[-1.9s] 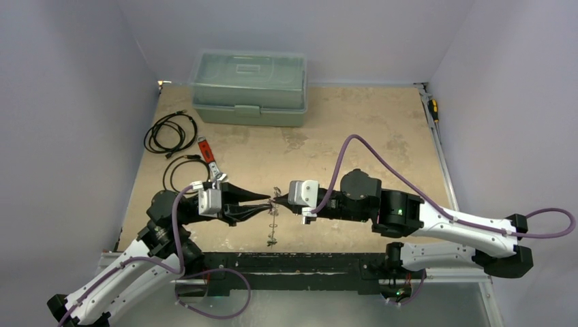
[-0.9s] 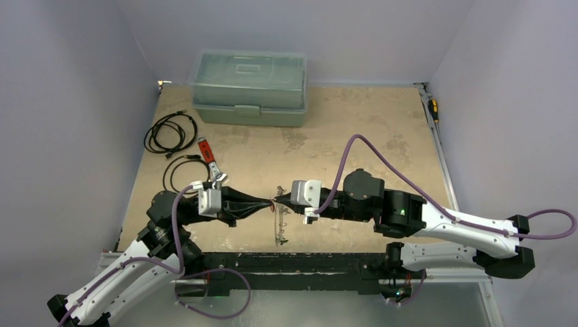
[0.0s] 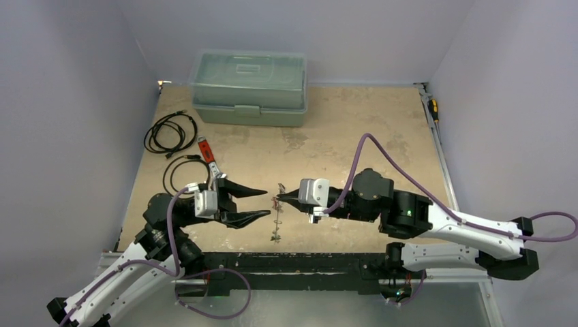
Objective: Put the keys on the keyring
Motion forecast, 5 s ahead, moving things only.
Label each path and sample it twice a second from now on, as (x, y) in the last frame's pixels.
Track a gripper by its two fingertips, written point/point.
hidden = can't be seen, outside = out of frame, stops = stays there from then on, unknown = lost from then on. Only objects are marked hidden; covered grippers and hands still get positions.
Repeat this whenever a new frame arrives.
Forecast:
robot's left gripper: (268, 192)/(270, 210) (268, 196)/(269, 205) (269, 198)/(270, 203) (271, 200)/(271, 201) (274, 200)/(274, 201) (274, 200)/(274, 202) (274, 201)/(274, 203) (274, 202)/(275, 203) (274, 203)/(274, 204) (272, 206)/(273, 207) (269, 198)/(270, 211)
robot's right gripper: (277, 196)/(277, 196) (266, 201)/(266, 201) (266, 200)/(266, 200) (267, 206)/(268, 190) (269, 205)/(269, 191) (271, 203)/(271, 194) (271, 199)/(271, 194) (269, 199)/(269, 195) (269, 201)/(269, 196) (267, 203)/(267, 203) (273, 202)/(273, 202)

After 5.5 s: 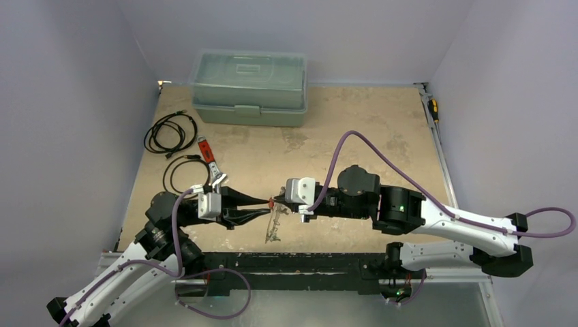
key with green tag: (274, 238) (269, 242) (277, 247) (284, 248) (287, 246) (290, 243) (290, 242) (287, 242) stops
key with blue tag: (283, 210) (279, 215) (277, 216) (277, 216) (276, 215) (276, 214) (275, 211) (274, 207) (274, 202) hidden hidden
robot's right gripper: (274, 198)/(274, 198) (270, 204)/(270, 204) (271, 202)/(271, 202) (271, 202)/(271, 202) (269, 200)/(269, 200) (266, 201)/(266, 201) (264, 202)/(264, 202) (262, 205)/(262, 205) (271, 207)/(271, 191) (270, 207)/(270, 198) (271, 203)/(271, 203)

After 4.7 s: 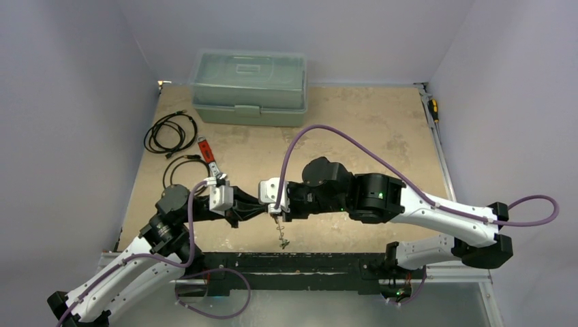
key with blue tag: hidden hidden (280, 214) (278, 214) (281, 215) (274, 202) (268, 209) (269, 214) (271, 214) (270, 203) (269, 201)
robot's right gripper: (270, 206)/(270, 202) (271, 202)/(271, 202) (271, 203)/(271, 203) (267, 204)/(267, 204) (266, 205)/(266, 205) (270, 206)/(273, 185) (272, 200)/(273, 191) (271, 200)/(272, 193) (269, 200)/(269, 200) stops

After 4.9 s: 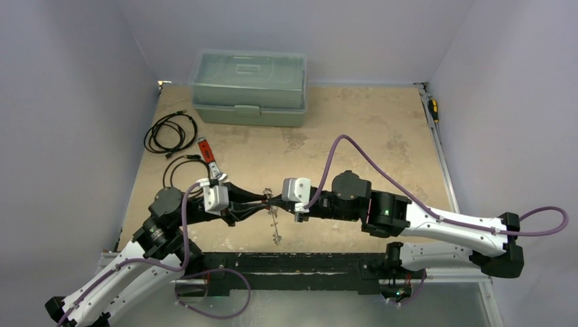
key with green tag: (277, 239) (273, 239) (272, 238) (273, 237) (272, 238) (279, 241) (284, 241) (284, 239) (284, 228) (287, 240) (276, 248)
key with blue tag: (269, 201) (267, 204) hidden hidden hidden (288, 211) (285, 210) (281, 209) (278, 213) (283, 221) (284, 214)
robot's left gripper: (269, 197)/(270, 202) (268, 198)/(268, 200) (271, 197)/(271, 198) (271, 198)/(271, 199) (271, 198)/(271, 199) (268, 197)/(269, 206) (268, 194)/(269, 212) (273, 197)/(273, 217) (273, 204)/(273, 208) (272, 200)/(272, 202) (273, 201)/(273, 203)
robot's right gripper: (266, 201)/(266, 201) (266, 204)/(267, 197) (266, 201)/(267, 187) (270, 200)/(270, 195) (270, 198)/(270, 198) (279, 198)/(279, 198) (284, 196)/(284, 196) (277, 196)/(277, 196) (269, 200)/(269, 200) (278, 199)/(278, 199) (276, 203)/(276, 203)

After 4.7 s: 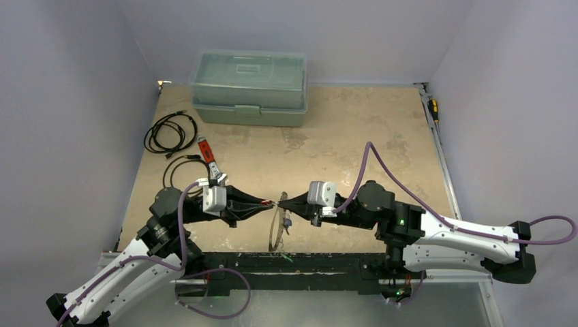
large metal keyring plate: (277, 223) (276, 214) (285, 185) (292, 165) (321, 138) (310, 158) (300, 178) stops
key with red tag: (266, 203) (270, 194) (272, 172) (276, 161) hidden hidden hidden hidden hidden hidden hidden
key with green tag: (286, 257) (270, 242) (288, 206) (295, 186) (315, 170) (322, 151) (322, 159) stops
key with blue tag: (287, 223) (282, 207) (278, 187) (274, 185) (300, 146) hidden hidden hidden hidden hidden hidden
robot's left gripper: (272, 202)/(272, 203) (273, 196)/(274, 198) (275, 174)/(276, 175) (285, 156)/(286, 157) (317, 119)/(318, 120) (302, 156)/(303, 157) (282, 202)/(283, 203) (284, 194)/(285, 194) (273, 204)/(285, 210) (248, 170)/(273, 184) (203, 153)/(233, 158)
robot's right gripper: (278, 202)/(278, 202) (276, 214)/(282, 190) (299, 203)/(313, 179) (304, 198)/(320, 175) (318, 185)/(341, 163) (336, 181)/(359, 163) (326, 184)/(349, 166) (322, 183)/(346, 165) (321, 185)/(344, 167) (318, 184)/(342, 165) (308, 181)/(333, 161)

